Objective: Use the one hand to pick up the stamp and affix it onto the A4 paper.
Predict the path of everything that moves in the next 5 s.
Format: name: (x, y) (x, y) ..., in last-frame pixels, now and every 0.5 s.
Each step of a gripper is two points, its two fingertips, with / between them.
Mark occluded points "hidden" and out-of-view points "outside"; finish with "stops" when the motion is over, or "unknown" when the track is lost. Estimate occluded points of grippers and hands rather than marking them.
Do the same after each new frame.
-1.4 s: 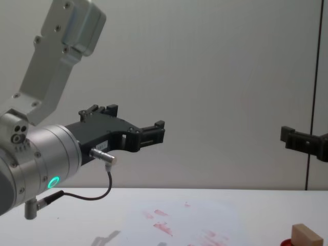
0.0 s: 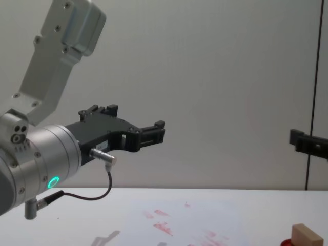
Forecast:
wooden block stamp: (306, 238) (306, 238) (306, 238) (306, 238) (306, 238) (307, 238) (310, 237) (310, 236) (299, 216) (282, 183) (257, 165)
round red ink pad: (296, 245) (296, 245) (296, 245) (296, 245) (296, 245) (297, 245) (303, 245) (310, 245) (315, 245) (318, 245) (320, 245)
right gripper: (294, 135)/(327, 122) (300, 167)/(327, 155) (306, 200)/(327, 187) (303, 228)/(327, 213) (292, 239)/(327, 224) (294, 245)/(326, 233) (303, 245)/(323, 239) (304, 245)/(319, 241) (292, 226)/(307, 220) (274, 192)/(289, 186) (248, 175)/(263, 169)

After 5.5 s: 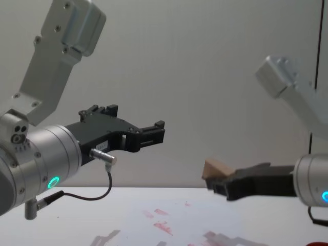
wooden block stamp: (218, 172) (213, 208) (208, 232) (213, 221) (226, 186) (240, 152) (287, 158) (319, 177) (326, 205) (327, 224) (324, 228)
right gripper: (210, 183)/(224, 176) (206, 220)/(220, 212) (202, 244)/(216, 236) (206, 232)/(220, 225) (219, 197)/(233, 190) (232, 161)/(246, 155) (278, 168)/(293, 162) (310, 189)/(324, 182) (319, 216)/(327, 209) (324, 236)/(327, 228) (315, 240)/(327, 232)

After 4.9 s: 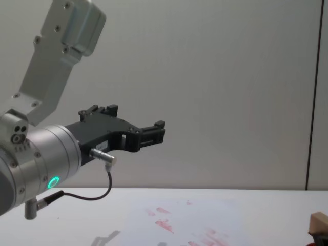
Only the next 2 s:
wooden block stamp: (325, 227) (319, 234) (316, 237) stops
right gripper: (317, 240)/(327, 232) (306, 239)/(327, 230) (297, 239)/(327, 227) (293, 236)/(327, 222) (292, 210)/(327, 198)

